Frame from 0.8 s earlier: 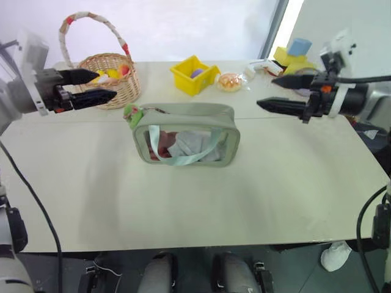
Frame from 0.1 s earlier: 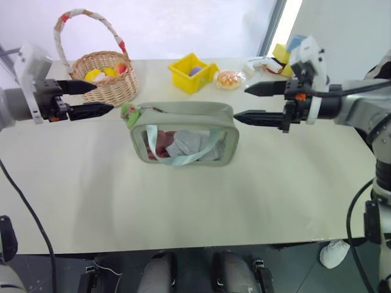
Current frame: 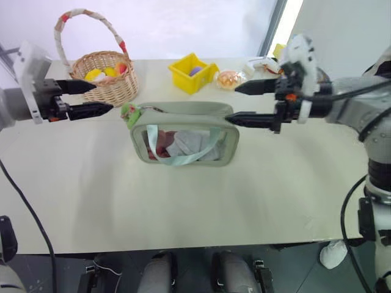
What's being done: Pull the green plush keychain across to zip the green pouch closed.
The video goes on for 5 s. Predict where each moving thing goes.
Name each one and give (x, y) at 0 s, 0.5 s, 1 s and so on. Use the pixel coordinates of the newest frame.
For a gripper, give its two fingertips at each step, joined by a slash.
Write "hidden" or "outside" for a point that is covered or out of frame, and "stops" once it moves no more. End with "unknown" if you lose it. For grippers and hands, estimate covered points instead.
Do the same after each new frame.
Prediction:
green plush keychain: (130, 114) (130, 115) (130, 116) (130, 114) (147, 109) (165, 107) (169, 108) (169, 111) (168, 112) (168, 112) (180, 99)
left gripper: (97, 86)/(114, 107) (107, 93)/(122, 111) (116, 100)/(131, 116) (124, 106)/(130, 114) (145, 103)/(145, 106) (134, 87)/(141, 101) (128, 102)/(139, 118) (135, 122)/(143, 130) stops
right gripper: (234, 89)/(224, 118) (221, 106)/(214, 124) (207, 123)/(205, 130) (203, 126)/(202, 130) (201, 122)/(200, 126) (200, 120)/(199, 124) (199, 119)/(198, 124) (205, 111)/(203, 123) (176, 108)/(173, 127) (164, 108)/(162, 128) (181, 97)/(177, 107)

